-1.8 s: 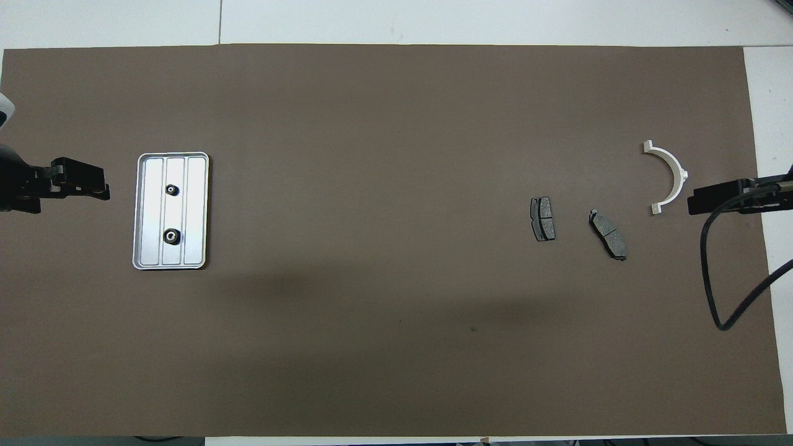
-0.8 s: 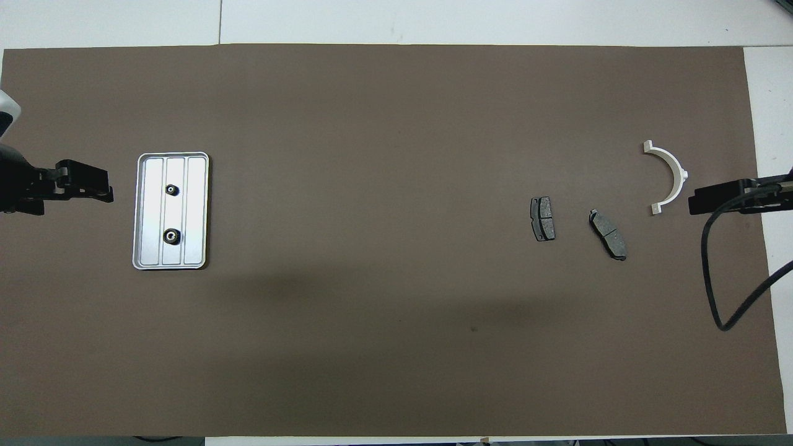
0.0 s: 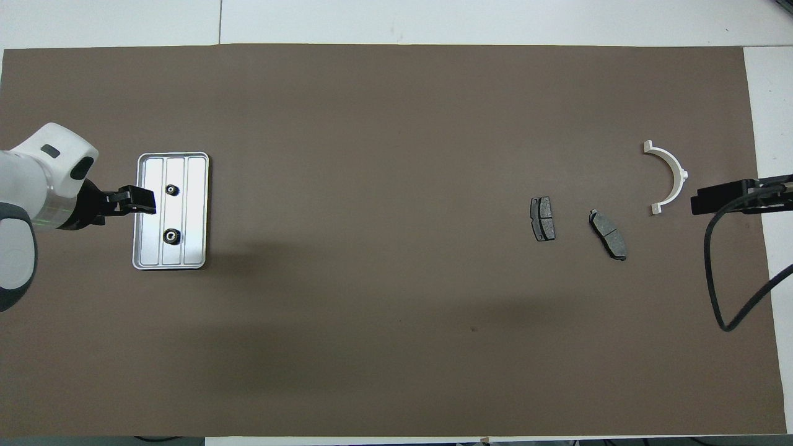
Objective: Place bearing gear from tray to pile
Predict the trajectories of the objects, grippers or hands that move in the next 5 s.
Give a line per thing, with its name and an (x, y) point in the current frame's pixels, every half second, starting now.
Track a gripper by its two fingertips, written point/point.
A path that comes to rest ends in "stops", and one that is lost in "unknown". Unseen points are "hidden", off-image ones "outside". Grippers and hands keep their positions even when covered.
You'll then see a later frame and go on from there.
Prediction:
larger black bearing gear: (172, 235) (172, 235) (172, 235) (172, 235) (172, 234) (179, 218) (190, 198) hidden hidden hidden hidden
robot's left gripper: (148, 205)/(100, 216) (170, 227)/(133, 235) (183, 231)/(156, 237) (185, 232)/(159, 237) (180, 232)/(165, 235) (185, 204)/(168, 209) (298, 186)/(282, 194) (354, 199)/(340, 207) (355, 205)/(341, 213) (356, 212)/(343, 220) (361, 204)/(331, 221)
robot's right gripper: (772, 201)/(699, 205) (770, 201)/(697, 205) (762, 201)/(688, 206) (760, 201)/(687, 206) (760, 201)/(687, 206) (752, 196)/(678, 203) (752, 196)/(678, 203) (749, 196)/(676, 203) (736, 204)/(665, 209) (697, 222)/(628, 215) (639, 227)/(575, 218)

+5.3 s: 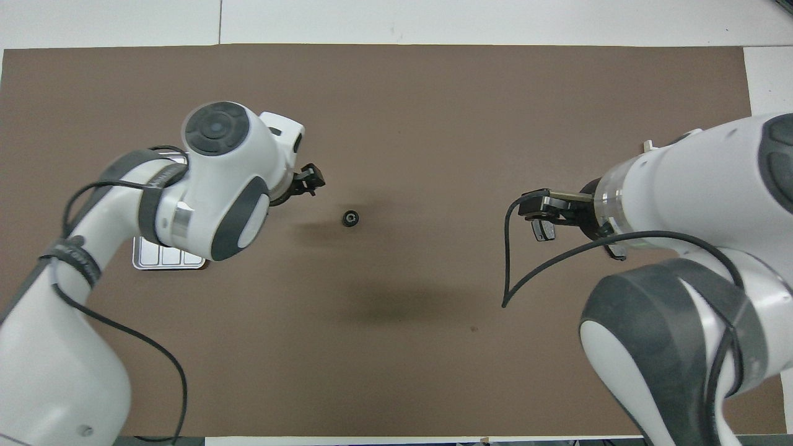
robot's left gripper: (315, 191)/(273, 209) (213, 183)/(169, 195) (183, 183)/(145, 191) (183, 185)/(147, 191) (185, 187)/(154, 192) (185, 188)/(159, 193) (181, 188)/(163, 191) (180, 187)/(163, 190) (180, 186)/(163, 189) (178, 186)/(167, 188) (170, 183)/(159, 185)
robot's right gripper: (594, 226)/(534, 213) (477, 228)/(428, 211) (413, 206)/(369, 192) (380, 212)/(339, 197) (368, 224)/(328, 209) (369, 217)/(330, 202) (371, 215)/(332, 200) (374, 215)/(335, 199) (369, 220)/(334, 204) (363, 220)/(338, 209) (358, 218)/(344, 212)

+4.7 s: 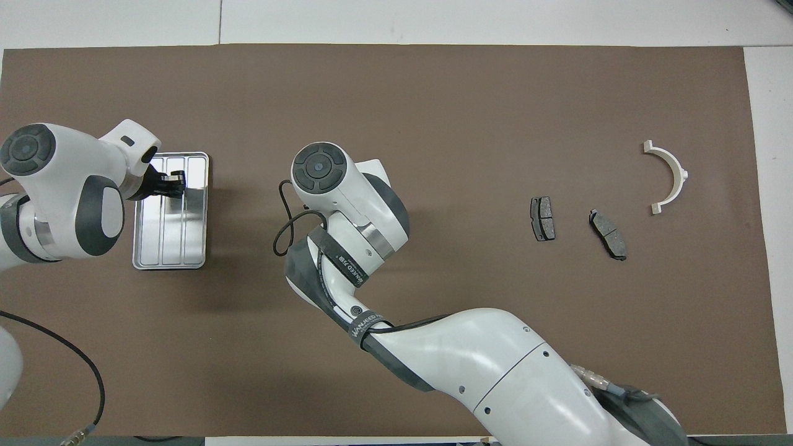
smaller black bearing gear: (171, 188) (174, 181) (176, 177) hidden hidden hidden hidden hidden (357, 223) hidden hidden
robot's left gripper: (175, 188)/(164, 190) (171, 180)/(160, 183) (221, 175)/(210, 180) (350, 210)/(340, 215) (356, 210)/(347, 215) (360, 216)/(350, 221) (363, 214)/(346, 224) (288, 172)/(245, 197) (161, 187)/(103, 209) (115, 201)/(53, 222) (112, 193)/(52, 212)
robot's right gripper: (358, 218)/(344, 212) (363, 217)/(349, 211) (440, 170)/(422, 166) (581, 134)/(560, 135) (602, 137)/(585, 140) (587, 150)/(571, 152) (583, 149)/(568, 151) (593, 155)/(548, 159) (483, 198)/(433, 186) (415, 234)/(369, 214) (380, 241)/(340, 223)

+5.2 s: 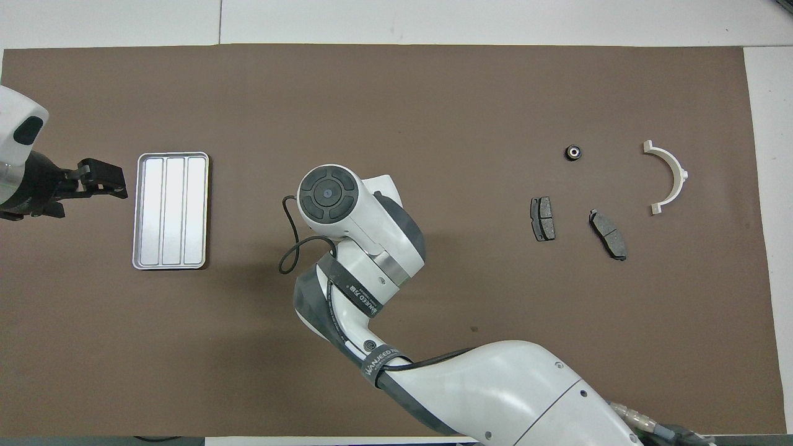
robot's left gripper: (119, 190)/(59, 209) (116, 192)/(57, 211) (117, 192)/(57, 211) (109, 195)/(46, 214) (99, 197)/(32, 212) stops
robot's right gripper: (376, 234)/(336, 217) (381, 236)/(342, 219) (379, 235)/(344, 220) (374, 232)/(346, 221) (364, 227)/(354, 223) (407, 199)/(397, 195) (557, 144)/(542, 145) (639, 133)/(626, 136) (625, 146)/(614, 149) (619, 147)/(608, 149) (639, 139)/(600, 149)

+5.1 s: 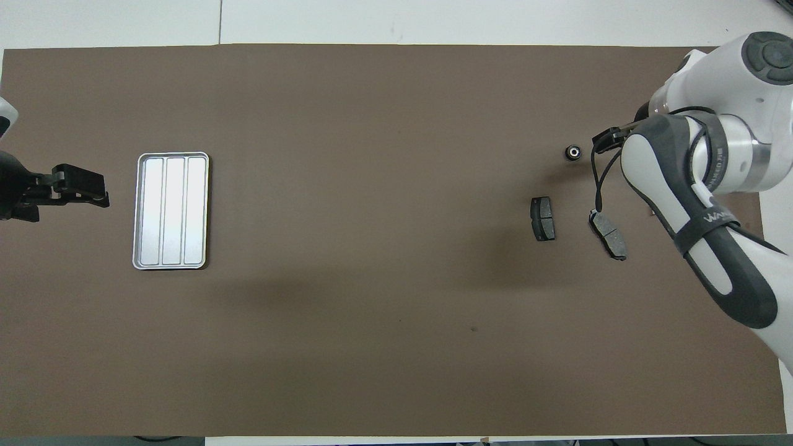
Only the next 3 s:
robot's left gripper: (100, 199)/(34, 213) (95, 214)/(26, 229) stops
robot's right gripper: (648, 136)/(603, 147) (710, 139)/(650, 154) (739, 176)/(673, 188) (767, 188)/(696, 200) (785, 198)/(709, 206) (782, 203)/(706, 208) (780, 202)/(704, 207)

